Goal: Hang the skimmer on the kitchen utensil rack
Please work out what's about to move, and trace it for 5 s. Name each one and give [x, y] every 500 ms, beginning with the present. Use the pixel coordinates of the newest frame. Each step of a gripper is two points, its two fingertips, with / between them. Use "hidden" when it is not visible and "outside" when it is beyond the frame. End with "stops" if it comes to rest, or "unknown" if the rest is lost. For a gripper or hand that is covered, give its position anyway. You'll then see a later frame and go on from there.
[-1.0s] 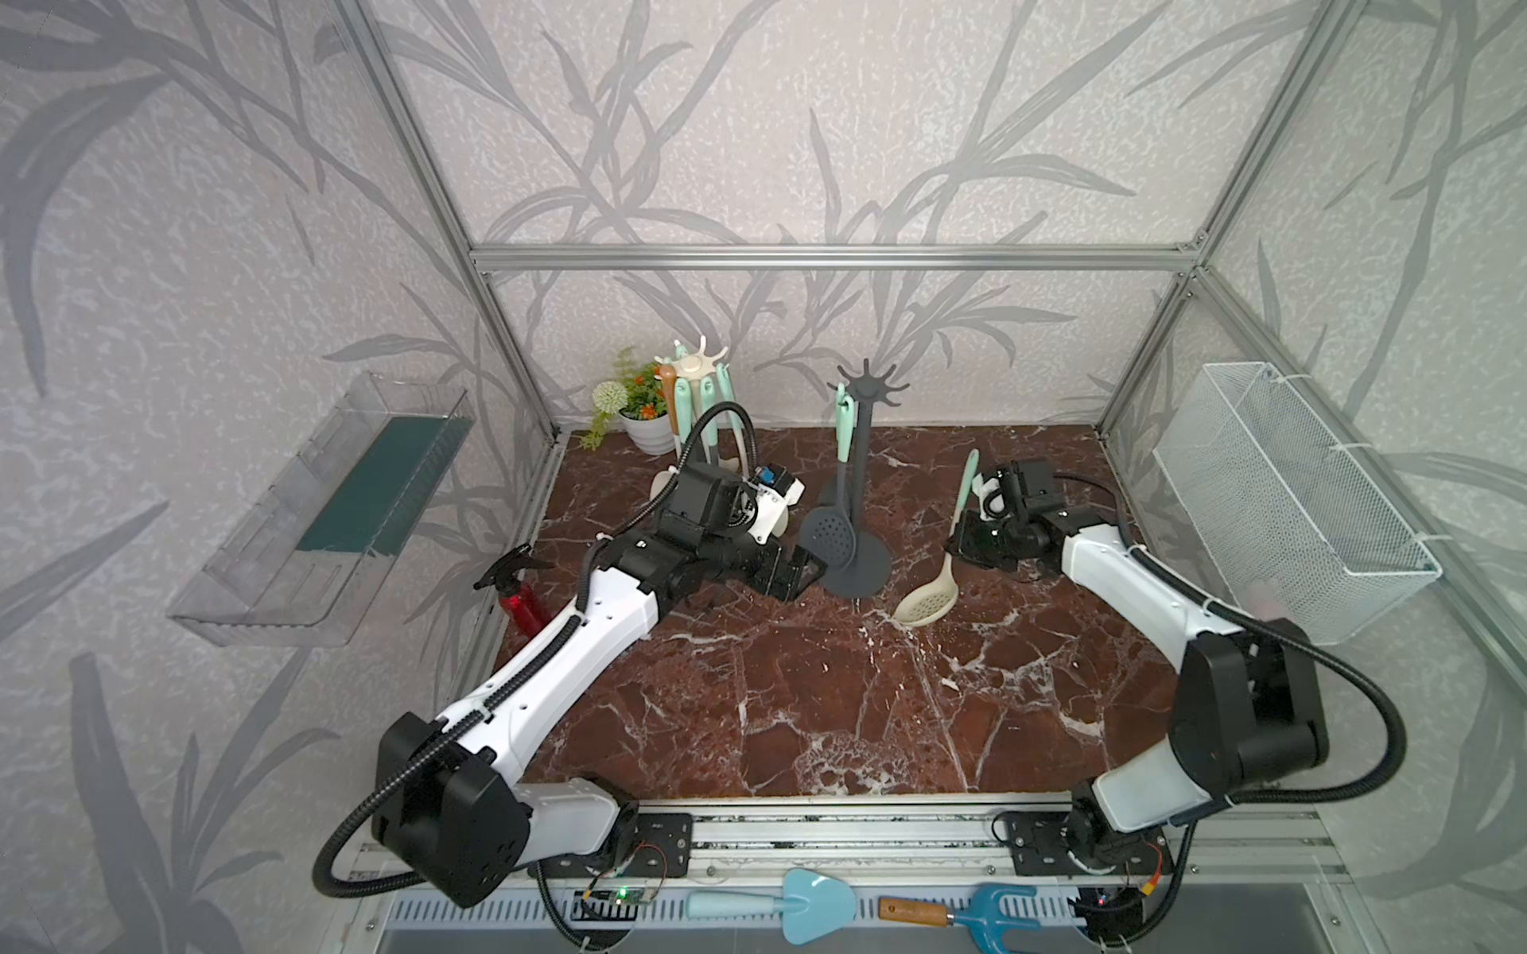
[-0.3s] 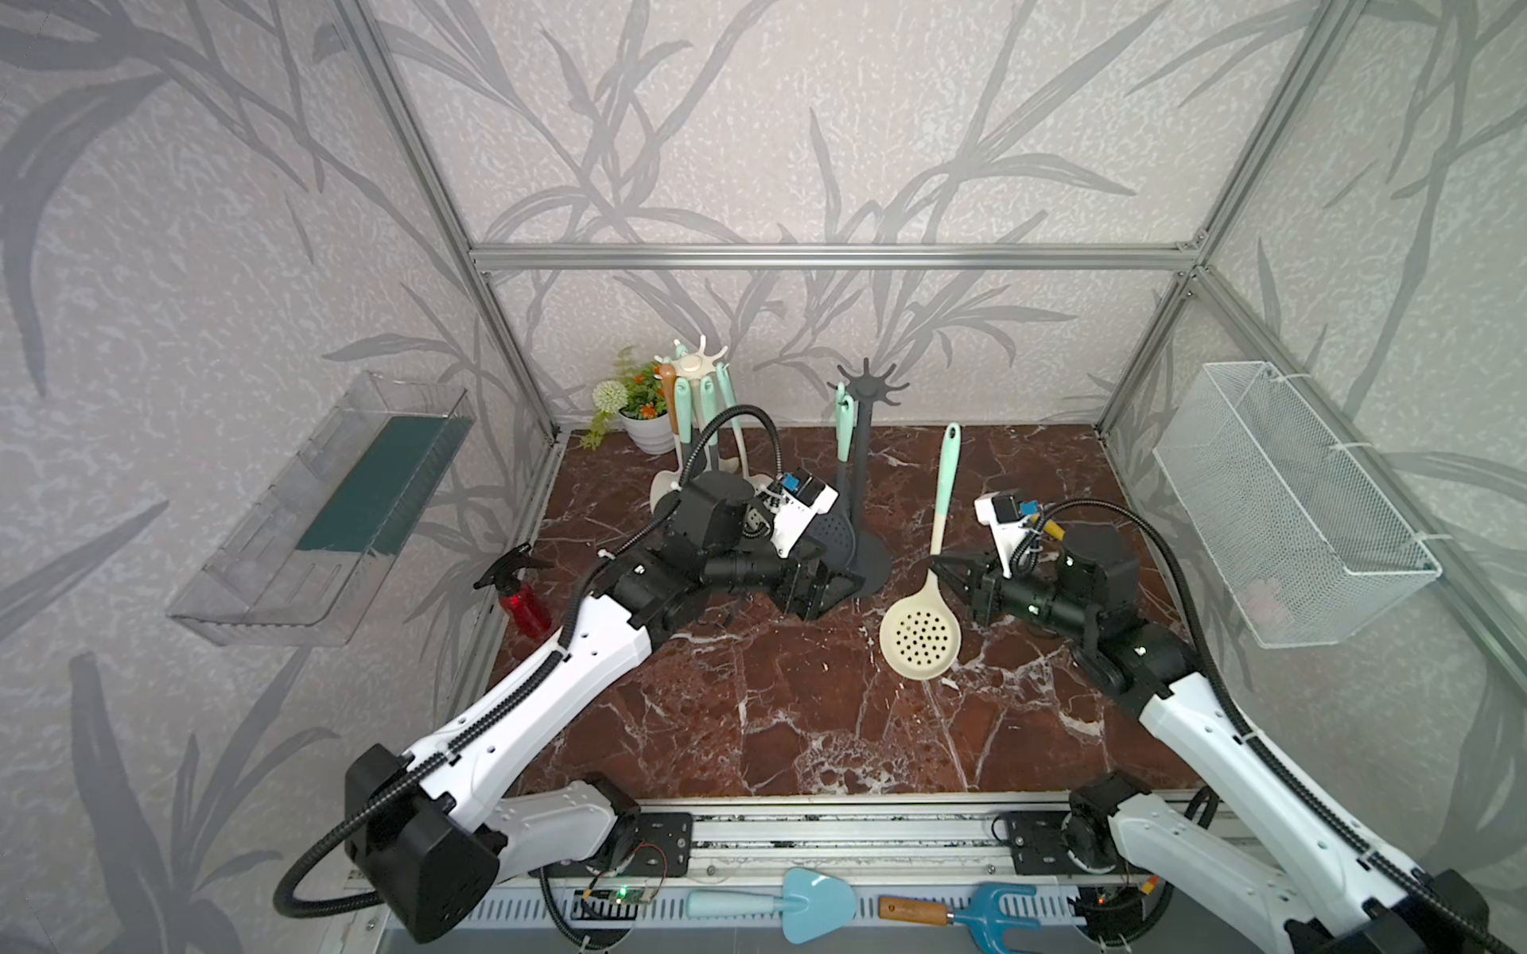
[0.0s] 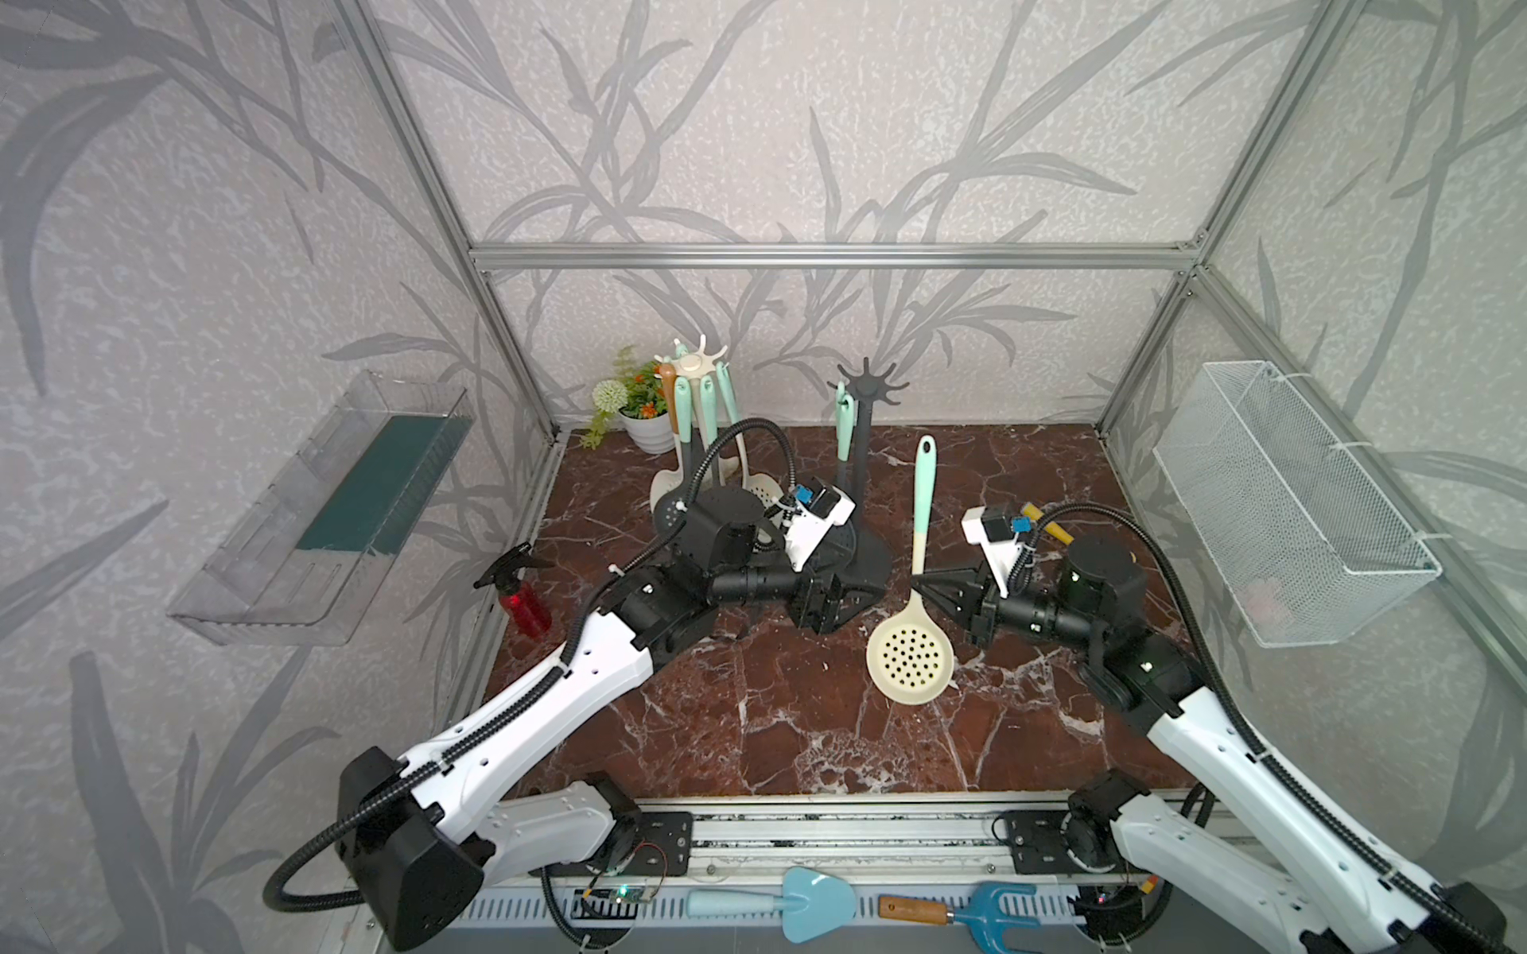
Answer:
cream skimmer with mint handle: [914, 603] [902, 611] [885, 603] [880, 601] [871, 596] [871, 575] [870, 563] stops
robot's left gripper: [855, 557]/[882, 594] [881, 547]/[898, 575] [895, 540]/[902, 552] [898, 546]/[899, 546] [874, 531]/[885, 547] [811, 516]/[837, 536] [826, 516]/[851, 533] [833, 510]/[856, 526] stops
robot's right gripper: [913, 581]/[914, 579] [899, 592]/[899, 589] [882, 585]/[883, 583] [870, 582]/[871, 571] [858, 576]/[858, 573] [853, 551]/[853, 549] [856, 536]/[856, 534] stops

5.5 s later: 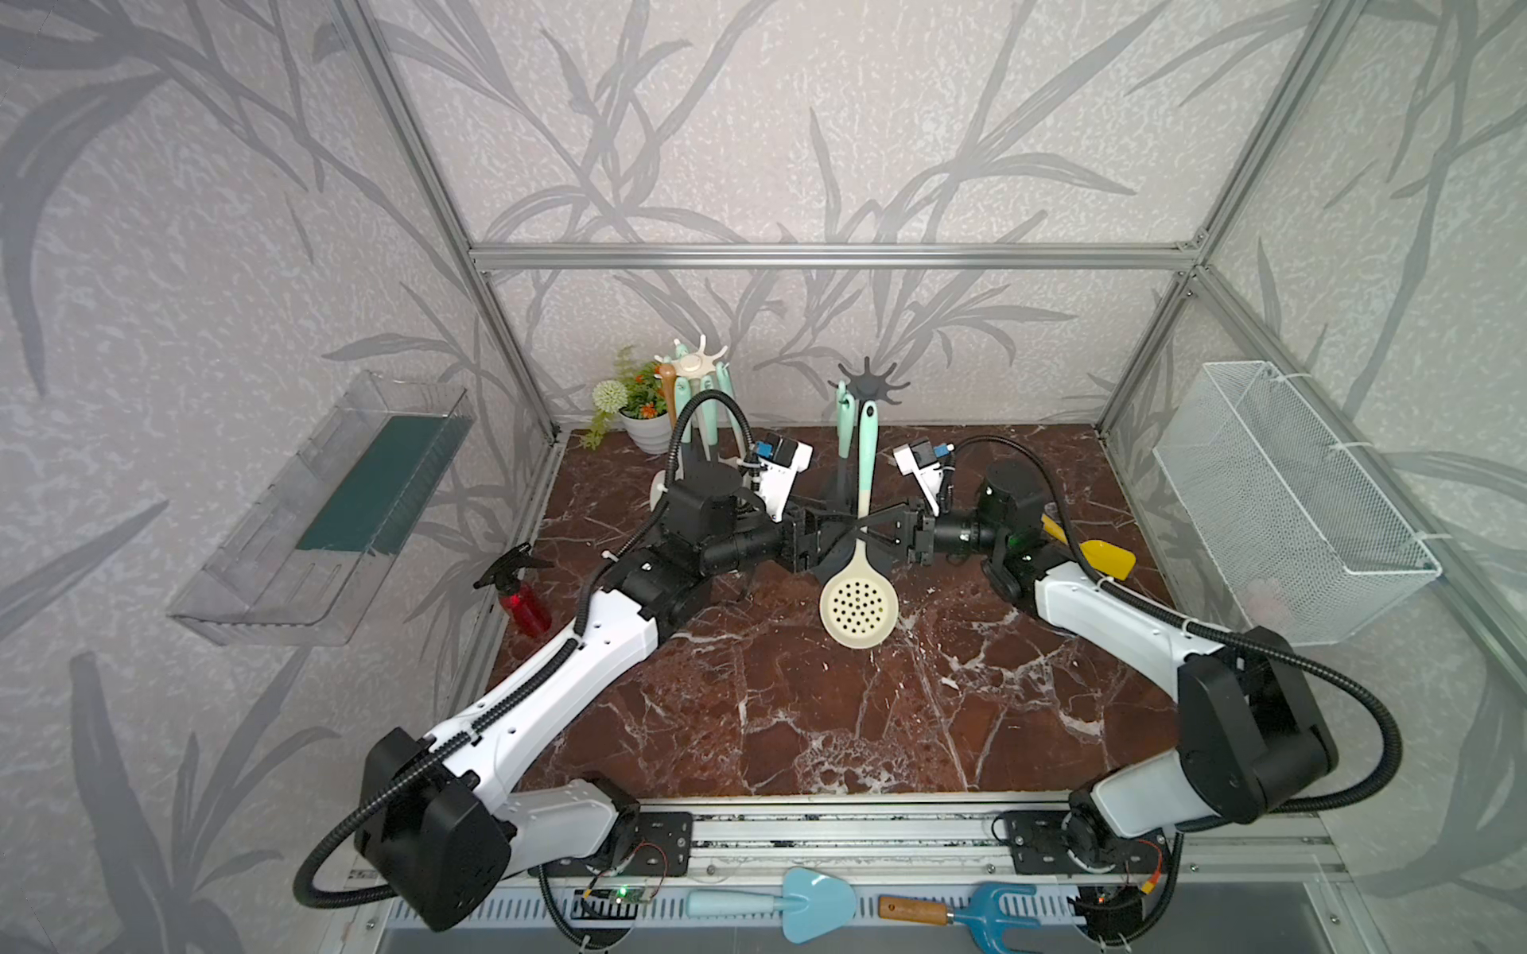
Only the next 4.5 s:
cream skimmer with mint handle: [861, 558] [863, 527] stops
robot's left gripper: [831, 509]/[855, 523] [773, 499]/[816, 517] [644, 527]/[711, 524] [595, 584]/[660, 570] [570, 596]/[630, 576] [595, 574]/[650, 562] [598, 566]/[653, 555] stops
robot's right gripper: [853, 530]/[853, 525] [885, 499]/[897, 484] [945, 516]/[993, 499] [975, 571]/[1030, 561] [986, 576]/[1041, 571] [983, 564]/[1038, 558] stops

